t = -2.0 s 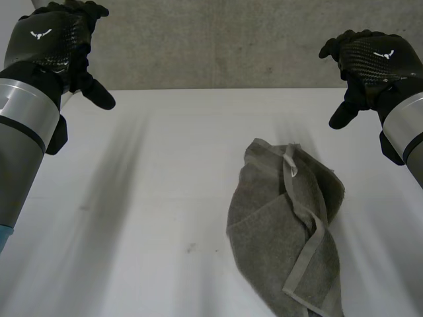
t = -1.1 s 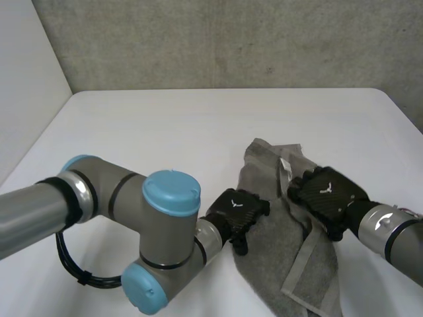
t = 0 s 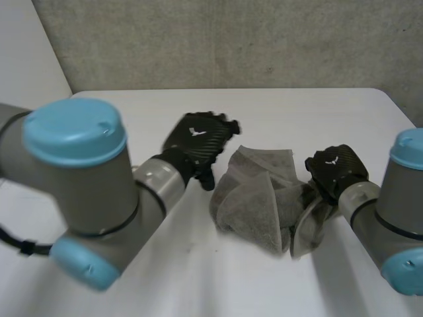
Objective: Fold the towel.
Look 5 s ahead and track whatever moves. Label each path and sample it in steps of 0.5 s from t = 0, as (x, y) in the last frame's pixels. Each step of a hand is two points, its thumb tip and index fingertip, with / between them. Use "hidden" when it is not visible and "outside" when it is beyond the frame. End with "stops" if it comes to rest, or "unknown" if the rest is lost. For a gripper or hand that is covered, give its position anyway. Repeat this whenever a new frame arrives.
grey towel: (271, 201) (274, 205) (252, 137) (204, 171) (211, 196) (199, 194) (192, 186) (195, 188) (207, 193) (203, 171) (206, 173)
left robot hand: (209, 187)/(237, 128) (241, 215)/(268, 193) (165, 100)/(176, 58) (115, 156)/(123, 127) (144, 182)/(152, 158) (139, 167)/(146, 141) (135, 162)/(142, 136) (130, 181)/(142, 155) (127, 205)/(141, 181) (127, 204)/(135, 182) (129, 233)/(154, 195)
right robot hand: (325, 197)/(309, 168) (330, 210)/(313, 179) (329, 140)/(321, 110) (316, 133)/(308, 103) (307, 174)/(293, 127) (267, 217)/(248, 170) (266, 199)/(249, 160) (293, 171)/(277, 144) (305, 186)/(286, 165) (296, 178)/(278, 157) (305, 192)/(287, 171)

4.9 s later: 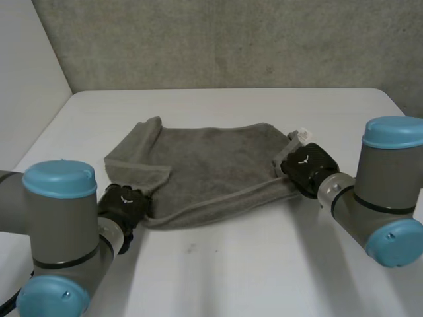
grey towel: (205, 172) (210, 177) (210, 177) (214, 156) (210, 170) (206, 59) (211, 140) (221, 157) (221, 147) (213, 172) (214, 84)
left robot hand: (127, 243)/(149, 206) (138, 191)/(177, 152) (155, 202)/(178, 187) (120, 147)/(134, 127) (64, 120)/(78, 91) outside (104, 153)/(111, 129) (99, 174)/(108, 151) (85, 155)/(95, 129) (72, 143)/(88, 117) outside
right robot hand: (303, 190)/(284, 169) (313, 201)/(297, 179) (313, 203)/(297, 180) (327, 158)/(312, 133) (347, 124)/(328, 98) outside (316, 155)/(304, 135) (336, 185)/(322, 160) (378, 142)/(364, 119) (379, 143)/(355, 121) outside

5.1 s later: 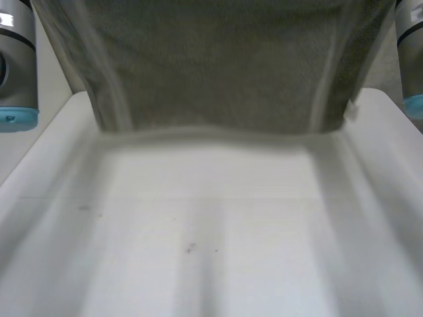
grey towel: (215, 61) (215, 108) (215, 166) (225, 150) (221, 102) (217, 163) (224, 198) (222, 188) (223, 189) (232, 190) (281, 199)
left robot hand: outside (46, 96)/(57, 65) (29, 162)/(45, 128) (52, 119)/(65, 91) (67, 78)/(75, 53) (92, 183)/(104, 159) (73, 190)/(89, 164) (103, 171)/(113, 143) (94, 179)/(108, 123) (93, 184)/(105, 121) (90, 180)/(99, 116)
right robot hand: outside (376, 97)/(358, 63) (408, 155)/(380, 120) (397, 108)/(374, 86) (376, 63)/(365, 50) (336, 175)/(321, 152) (361, 180)/(338, 156) (333, 164)/(320, 139) (355, 213)/(331, 170) (372, 213)/(354, 182) (403, 158)/(387, 127)

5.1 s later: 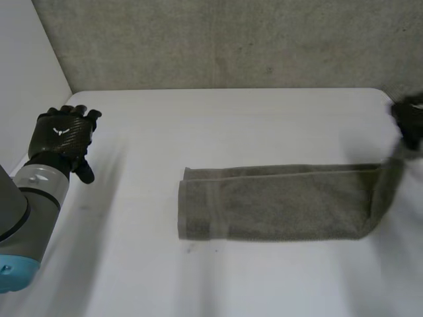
grey towel: (292, 201) (245, 202) (242, 203) (232, 207) (230, 212) (222, 214) (218, 214) (221, 213) (222, 215) (222, 215) (220, 197)
left robot hand: (89, 179)/(98, 114) (102, 179)/(114, 113) (144, 168)/(162, 99) (144, 168)/(161, 97) (184, 162)/(197, 90) (183, 213)/(192, 152) (184, 239)/(192, 183) (188, 229)/(199, 168) (172, 219)/(182, 155) (111, 119)/(116, 24) (106, 125)/(108, 31)
right robot hand: (410, 145)/(394, 114) (226, 230)/(201, 196) (302, 234)/(279, 192) (244, 204)/(224, 166) (282, 192)/(264, 135) (266, 212)/(246, 163) (256, 224)/(236, 178) (256, 223)/(240, 176) (269, 203)/(256, 150) (335, 105)/(329, 27) (347, 118)/(340, 41)
human hand: outside outside outside outside outside outside outside (312, 165)/(305, 169) (301, 152)/(297, 155) outside (251, 152)/(245, 146)

